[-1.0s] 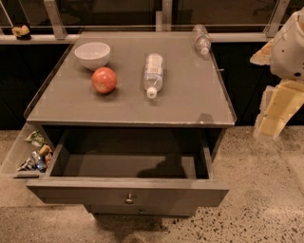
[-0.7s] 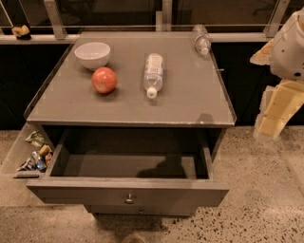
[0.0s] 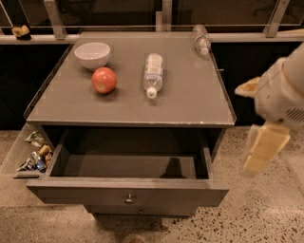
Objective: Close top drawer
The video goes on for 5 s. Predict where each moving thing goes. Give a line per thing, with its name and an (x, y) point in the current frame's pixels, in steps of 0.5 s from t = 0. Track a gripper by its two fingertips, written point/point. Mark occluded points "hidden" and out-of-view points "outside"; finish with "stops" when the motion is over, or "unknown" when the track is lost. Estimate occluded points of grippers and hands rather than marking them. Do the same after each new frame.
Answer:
white gripper with yellow fingers: (236, 91)/(248, 173) (217, 138)/(225, 214) (201, 190)/(212, 241) (202, 204)/(209, 241) (203, 218)/(206, 241) (204, 225)/(204, 241) (206, 218)/(204, 241) (207, 211)/(204, 241) (198, 203)/(195, 241) (194, 195)/(186, 241) (189, 187)/(178, 241)

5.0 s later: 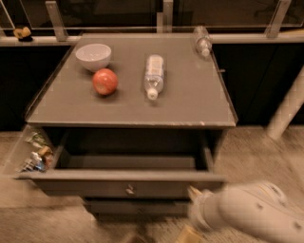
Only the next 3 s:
gray top drawer: (131, 159) (132, 155) (132, 153) (133, 149) (133, 144) (134, 140) (134, 138)
white gripper with yellow fingers: (189, 187)/(178, 241) (191, 185)/(177, 241) (190, 182)/(174, 241) (189, 176)/(173, 233) (188, 169)/(172, 224) (186, 164)/(171, 215) (184, 159)/(170, 206)

